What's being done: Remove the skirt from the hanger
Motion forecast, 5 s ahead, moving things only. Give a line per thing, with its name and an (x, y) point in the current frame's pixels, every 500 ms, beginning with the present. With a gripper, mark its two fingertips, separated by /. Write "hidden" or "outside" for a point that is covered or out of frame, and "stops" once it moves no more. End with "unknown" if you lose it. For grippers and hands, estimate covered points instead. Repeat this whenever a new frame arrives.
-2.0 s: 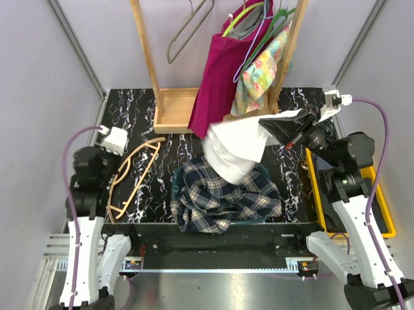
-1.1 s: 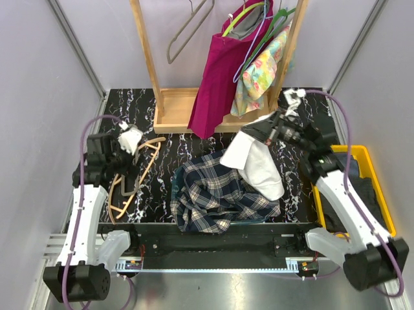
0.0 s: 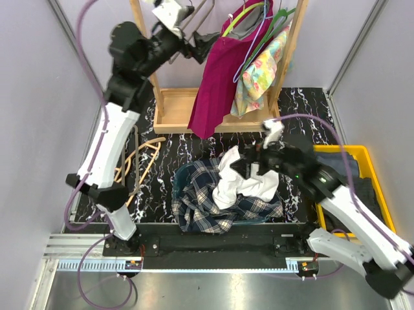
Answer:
magenta pleated skirt: (226, 68) (226, 68) (226, 68) (223, 67) (218, 67) (206, 76) (155, 132) (132, 152) (151, 142) (161, 140) (163, 140)
lime green hanger: (246, 19) (246, 19) (246, 18) (245, 19) (238, 16) (223, 24) (169, 80) (154, 100) (188, 106) (197, 109) (197, 108)
robot's left gripper: (195, 9)/(219, 32) (219, 8)/(242, 28) (219, 20)/(239, 39) (220, 34)/(223, 37) (218, 31)/(221, 33) (206, 13)/(210, 16) (157, 62)/(160, 64) (130, 57)/(133, 59) (163, 57)/(165, 60) (177, 65)/(178, 67) (179, 68)/(180, 71)
robot's right gripper: (231, 166)/(248, 157) (259, 163)/(276, 157) (262, 154)/(281, 151) (263, 152)/(282, 149) (258, 150)/(277, 147) (250, 150)/(269, 146) (246, 139)/(266, 134) (229, 130)/(248, 122) (226, 87)/(244, 75) (222, 83)/(238, 72) (213, 88)/(226, 79)

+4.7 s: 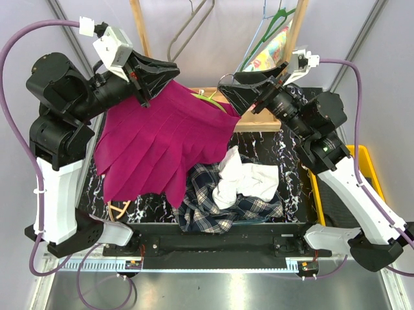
magenta pleated skirt: (163, 139) (163, 141) (167, 147) (178, 135) (193, 125) (212, 128) (255, 137) (281, 139) (268, 131) (257, 123) (257, 124)
lime green hanger: (197, 108) (197, 108) (198, 108) (206, 99) (216, 91) (231, 96) (265, 107) (291, 108) (293, 100) (294, 92) (295, 94)
floral garment: (260, 73) (260, 73) (260, 73) (260, 73) (260, 73) (260, 73) (265, 68) (268, 66) (264, 70) (261, 73) (261, 73)
robot's left gripper: (178, 66)/(179, 68) (179, 69)/(181, 71) (187, 75)/(189, 77) (188, 73)/(190, 75) (186, 70)/(188, 72) (189, 76)/(191, 78) (180, 71)/(180, 71) (175, 67)/(175, 67) (197, 76)/(198, 77) (198, 79)/(198, 79) (157, 43)/(180, 68)
robot's right gripper: (220, 85)/(235, 74) (205, 94)/(217, 87) (199, 88)/(207, 84) (203, 80)/(204, 80) (227, 60)/(228, 60) (245, 65)/(245, 65) (301, 86)/(302, 86) (289, 93)/(290, 93) (297, 64)/(298, 64) (297, 56)/(298, 56) (299, 60)/(299, 59)

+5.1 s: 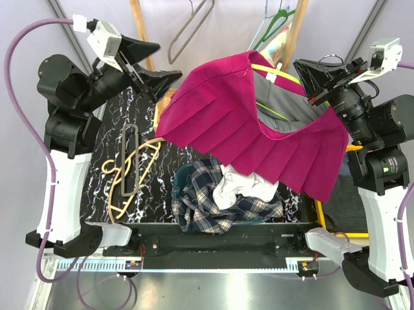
magenta pleated skirt: (257, 125) (254, 123) (241, 120) (233, 119) (245, 118) (259, 128) (255, 152) (236, 165) (169, 133) (201, 143) (219, 165)
lime green hanger: (295, 94) (298, 94) (287, 93) (280, 92) (287, 70) (311, 48) (297, 54) (278, 48) (274, 48) (283, 55) (296, 59)
robot's left gripper: (162, 47)/(182, 72) (191, 72)/(191, 92) (194, 79)/(194, 79) (182, 69)/(182, 69) (184, 68)/(184, 68) (182, 120)/(182, 120) (200, 116)/(200, 116) (210, 127)/(210, 127) (161, 76)/(161, 76) (203, 70)/(203, 71) (221, 124)/(221, 125)
robot's right gripper: (299, 60)/(300, 59) (302, 56)/(302, 56) (296, 54)/(297, 54) (310, 81)/(311, 81) (334, 71)/(335, 71) (363, 33)/(364, 33) (334, 34)/(335, 35) (306, 9)/(307, 10) (313, 7)/(314, 7) (317, 24)/(318, 24) (347, 27)/(348, 27)

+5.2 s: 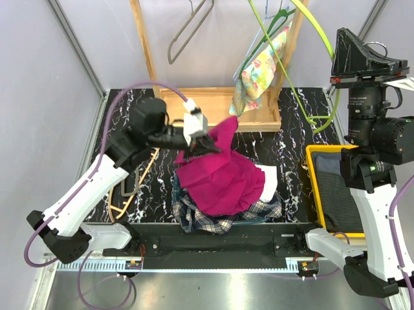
magenta pleated skirt: (220, 174) (215, 185) stops
lime green hanger: (302, 60) (294, 63) (278, 73) (259, 92) (242, 115) (231, 125) (221, 129) (171, 129) (143, 146) (133, 161) (134, 170)
robot's left gripper: (222, 150)/(222, 151) (216, 179)/(213, 202) (206, 126)/(212, 156) (163, 99)/(183, 132) (179, 66)/(201, 105) (213, 99)/(223, 131) (216, 115)/(217, 117) (162, 118)/(163, 119) (120, 144)/(122, 145) (116, 153)/(124, 152) (98, 134)/(117, 132)
robot's right gripper: (344, 28)/(345, 28) (335, 30)/(336, 30) (301, 42)/(302, 42) (270, 56)/(270, 56) (236, 88)/(236, 87) (224, 94)/(225, 93) (222, 96)/(222, 95) (215, 93)/(236, 76) (244, 44)/(277, 35) (286, 5)/(316, 14) (273, 20)/(292, 27)

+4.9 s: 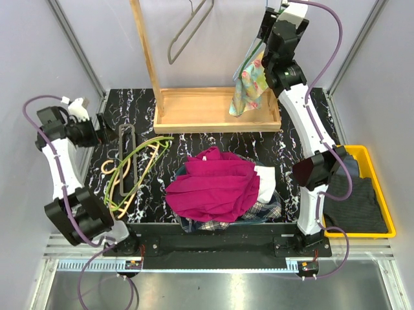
floral garment: (261, 73) (261, 73) (256, 71) (261, 73) (260, 73) (274, 64) (277, 63) (257, 72) (260, 78) (262, 82) (263, 87)
dark green hanger: (270, 35) (270, 35) (267, 34) (270, 35) (270, 35) (276, 30) (278, 31) (269, 36) (272, 38) (274, 40) (275, 41)
robot's left gripper: (99, 139)/(118, 136) (91, 114)/(113, 115) (95, 104)/(115, 106) (97, 106)/(116, 109) (97, 107)/(117, 110) (98, 108)/(117, 110) (98, 109)/(117, 111) (100, 112)/(118, 114) (100, 114)/(118, 116) stops
robot's right gripper: (272, 21)/(293, 28) (276, 23)/(288, 27) (270, 26)/(285, 32) (271, 16)/(285, 22) (273, 16)/(286, 22) (273, 25)/(285, 31) (268, 34)/(280, 40) (265, 18)/(278, 24) (264, 29)/(276, 35) (266, 38)/(275, 42) (269, 31)/(279, 33)

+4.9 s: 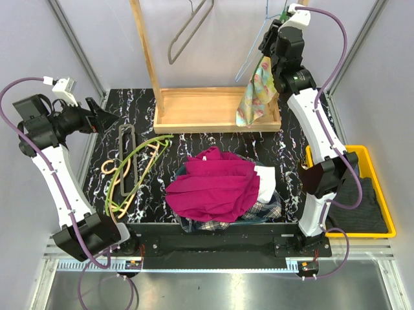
floral garment: (263, 86) (265, 89) (265, 86) (266, 84) (264, 79) (267, 81) (273, 83) (274, 82) (264, 95) (259, 110) (306, 130)
dark green hanger: (274, 41) (279, 39) (278, 39) (278, 38) (275, 36) (277, 38) (282, 40) (283, 40) (275, 55) (272, 72) (320, 89)
light blue wire hanger: (261, 39) (260, 39) (260, 39) (261, 39) (261, 39) (261, 39) (261, 39) (262, 39) (254, 37) (247, 36) (254, 37)
robot's left gripper: (100, 115)/(118, 116) (102, 118)/(120, 118) (103, 119)/(120, 119) (104, 120)/(121, 120) (104, 120)/(120, 120) (104, 121)/(120, 120) (104, 121)/(120, 120) (104, 119)/(120, 119) (104, 118)/(120, 117) (110, 112)/(123, 112) (167, 96)/(173, 109)
robot's right gripper: (267, 36)/(276, 38) (284, 12)/(284, 12) (279, 24)/(291, 26) (279, 25)/(291, 28) (275, 25)/(293, 30) (275, 32)/(288, 35) (287, 34)/(287, 34) (286, 28)/(286, 28) (280, 24)/(280, 24) (274, 68)/(274, 68) (330, 93)/(330, 93)

